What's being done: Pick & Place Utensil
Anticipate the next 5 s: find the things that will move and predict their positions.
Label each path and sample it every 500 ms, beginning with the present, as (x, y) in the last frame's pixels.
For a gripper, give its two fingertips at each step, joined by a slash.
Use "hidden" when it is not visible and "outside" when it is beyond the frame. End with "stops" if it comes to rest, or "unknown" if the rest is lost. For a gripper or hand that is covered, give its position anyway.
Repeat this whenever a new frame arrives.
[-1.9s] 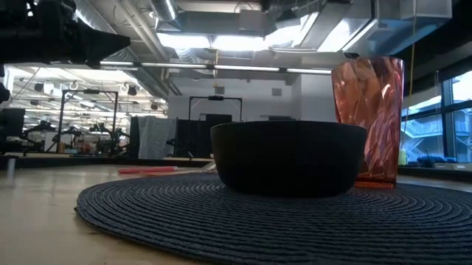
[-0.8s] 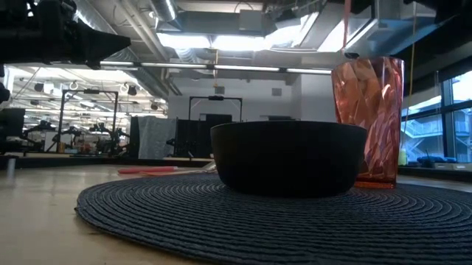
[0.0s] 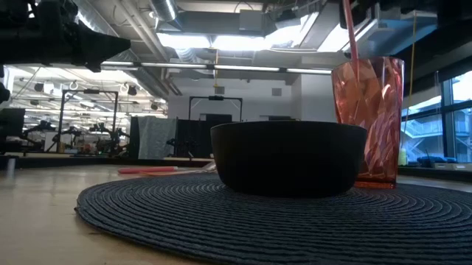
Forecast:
red straw: (352, 40) (352, 67) (354, 73) (354, 73) (349, 77) (346, 79) stops
robot's left gripper: (131, 44)/(130, 44) (130, 44)/(130, 44) (130, 44)/(130, 44) (130, 44)/(130, 44) (131, 45)/(131, 45) (131, 48)/(131, 47) (132, 49)/(131, 48) (132, 49)/(131, 49) (132, 52)/(132, 52) (132, 52)/(132, 52) (134, 67)/(134, 67)
robot's right gripper: outside (334, 15)/(334, 15) (337, 32)/(337, 32) (340, 39)/(337, 42) (353, 7)/(336, 22) outside (395, 16)/(394, 16) (395, 17)/(394, 17) (394, 27)/(392, 28) stops

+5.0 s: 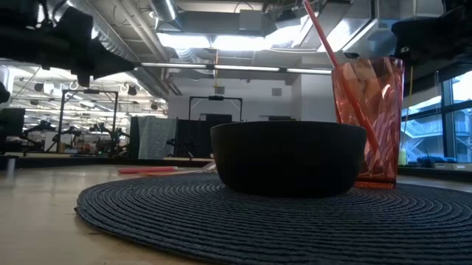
pink-handled fork: (167, 169) (167, 169) (167, 169) (167, 169) (167, 169) (169, 168) (171, 148) (174, 123) (164, 84) (144, 52) (136, 50)
robot's left gripper: (134, 67)/(134, 67) (166, 77)/(166, 77) (167, 148)/(167, 148) (167, 157)/(168, 158) (167, 156)/(167, 159) (161, 173)/(161, 177) (161, 175)/(161, 176) (170, 152)/(170, 153) (168, 79)/(168, 78) (142, 43)/(141, 41) (139, 44)/(138, 42)
robot's right gripper: (394, 27)/(393, 27) (393, 28)/(392, 29) (392, 32)/(391, 33) (391, 34)/(390, 35) stops

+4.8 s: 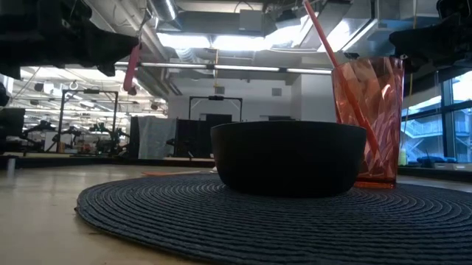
pink-handled fork: (136, 49) (136, 51) (136, 54) (136, 57) (136, 57) (142, 39) (173, 19) (196, 34) (241, 78) (249, 110) (243, 123)
robot's left gripper: (140, 44)/(139, 43) (139, 44)/(138, 42) (140, 50)/(139, 48) (140, 52)/(139, 51) (140, 53)/(139, 51) (141, 31)/(140, 29) (180, 14)/(179, 13) (203, 32)/(201, 33) (241, 81)/(237, 83) (243, 105)/(239, 108) (245, 125)/(240, 128)

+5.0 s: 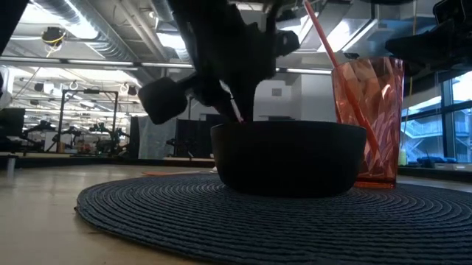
pink-handled fork: (243, 123) (243, 129) (243, 135) (243, 139) (243, 135) (247, 134) (254, 141) hidden hidden hidden hidden
robot's left gripper: (245, 125)/(240, 128) (246, 125)/(240, 127) (241, 135)/(235, 138) (241, 136)/(233, 139) (243, 132)/(233, 137) (243, 129)/(232, 134) (246, 128)/(231, 135) (219, 20)/(216, 23) outside (135, 4)/(135, 4) (127, 33)/(127, 33)

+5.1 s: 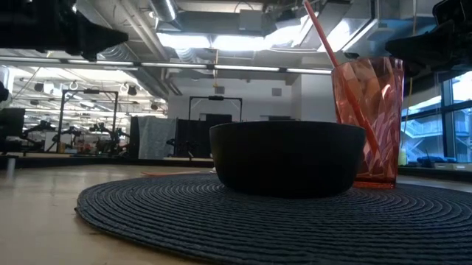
robot's left gripper: (128, 38)/(128, 38) (129, 62)/(129, 62) (129, 62)/(129, 62) (129, 62)/(129, 62) (128, 67)/(128, 67) (129, 63)/(129, 63) (129, 58)/(129, 58) (129, 58)/(129, 58) (130, 54)/(130, 54) (131, 35)/(131, 35) (167, 27)/(167, 27)

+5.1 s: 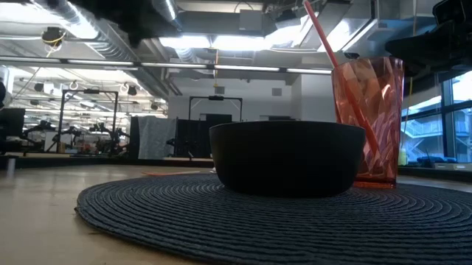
robot's left gripper: (179, 35)/(179, 35) (208, 106)/(208, 106) (185, 145)/(188, 147) (179, 166)/(183, 171) (178, 168)/(179, 171) (170, 178)/(170, 180) (181, 168)/(181, 168) (187, 133)/(187, 133) (193, 155)/(193, 155) (207, 156)/(207, 159) (199, 175)/(199, 178)

